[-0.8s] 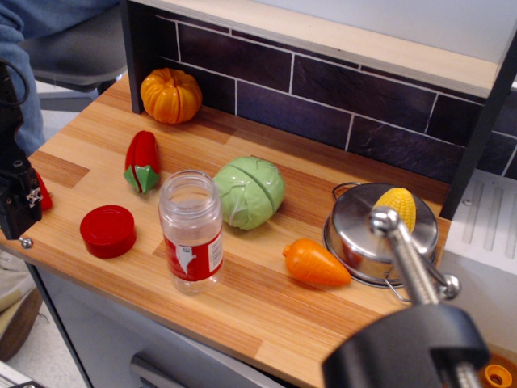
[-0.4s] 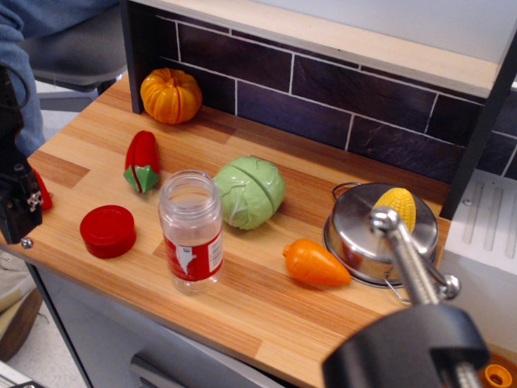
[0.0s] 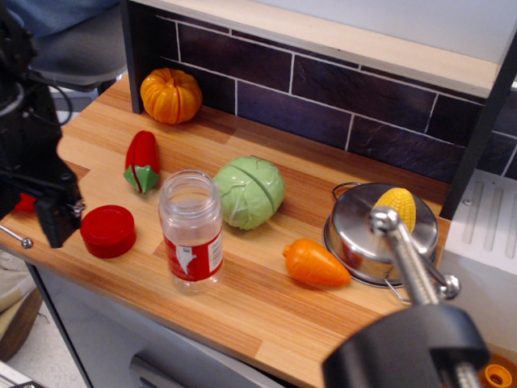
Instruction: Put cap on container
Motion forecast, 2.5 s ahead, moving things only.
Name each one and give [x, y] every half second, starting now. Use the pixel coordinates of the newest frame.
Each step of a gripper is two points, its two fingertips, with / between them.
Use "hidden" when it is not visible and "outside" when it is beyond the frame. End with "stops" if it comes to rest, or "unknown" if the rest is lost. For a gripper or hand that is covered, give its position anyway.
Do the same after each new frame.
red cap: [107, 231] [107, 231] [107, 231] [107, 233] [98, 185] [89, 135]
black robot gripper: [0, 220]/[57, 246] [43, 231]/[99, 254] [71, 224]/[124, 246] [82, 226]/[135, 249] [74, 180]/[129, 201] [65, 131]/[123, 151]

